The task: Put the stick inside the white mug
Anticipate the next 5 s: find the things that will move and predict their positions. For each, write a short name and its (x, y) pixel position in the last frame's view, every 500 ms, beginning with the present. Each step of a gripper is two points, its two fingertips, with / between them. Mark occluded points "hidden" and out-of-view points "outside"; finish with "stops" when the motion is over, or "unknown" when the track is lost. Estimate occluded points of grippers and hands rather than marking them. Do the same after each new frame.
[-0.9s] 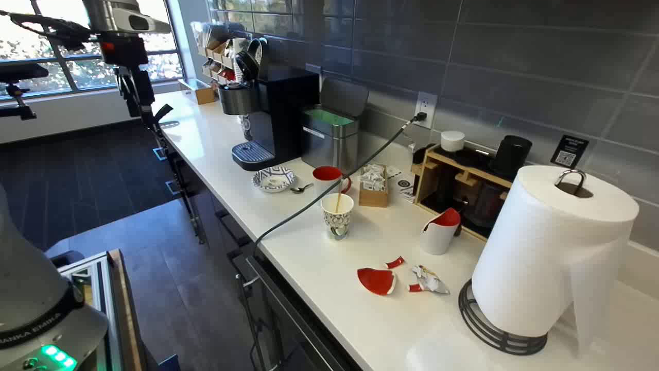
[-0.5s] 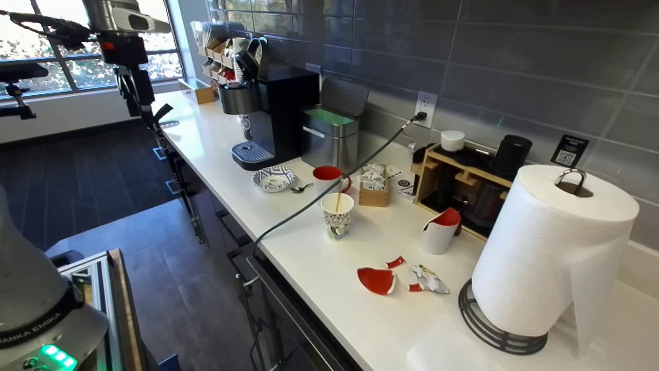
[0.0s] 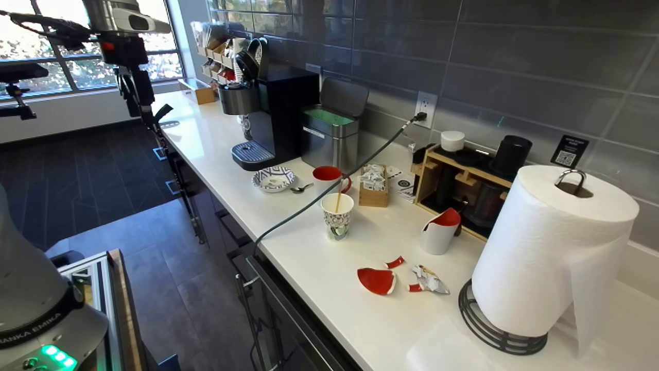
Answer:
gripper: (151, 123)/(139, 118) (152, 123)/(140, 117) (188, 134)/(177, 123) (202, 175)/(201, 156) (219, 201)/(226, 181) (239, 192)/(245, 172) (239, 192)/(245, 172) (246, 171)/(250, 154) (273, 156)/(268, 143) (287, 164)/(282, 152) (330, 158)/(320, 147)

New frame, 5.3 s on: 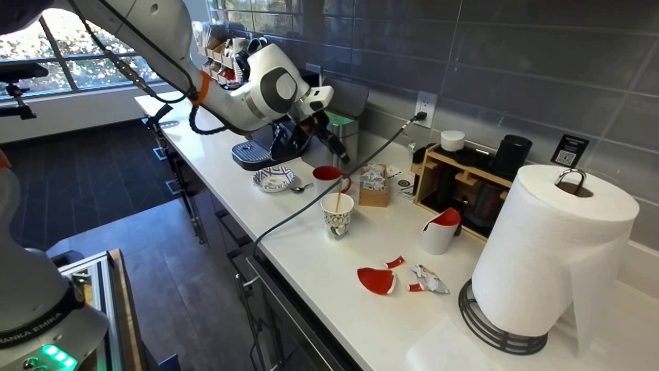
wooden stir stick: (338, 205) (338, 205) (338, 205) (338, 205) (338, 205) (339, 203) (340, 201) (336, 185) (327, 161) (319, 141) (319, 151)
gripper: (347, 161)/(335, 153) (349, 157)/(337, 150) (353, 169)/(342, 163) (353, 182)/(340, 176) (350, 192)/(340, 188) (346, 186)/(344, 185) (349, 184)/(349, 184) (351, 164)/(350, 163) (338, 137)/(337, 136) (328, 116)/(327, 116) (327, 128)/(326, 128)

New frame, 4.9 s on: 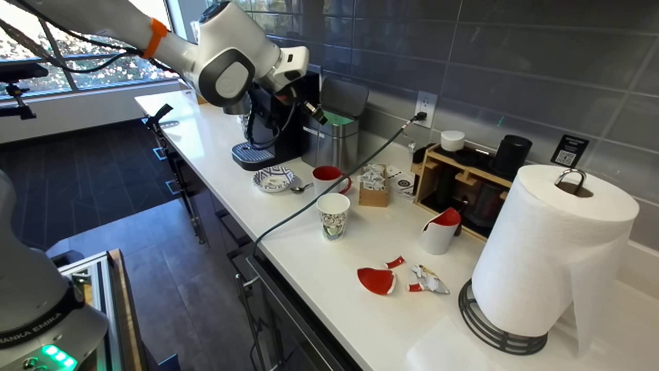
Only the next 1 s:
wooden stir stick: (317, 146) (324, 163) (324, 173)
gripper: (324, 123)/(324, 122) (332, 140)/(332, 139) (332, 142)/(324, 134)

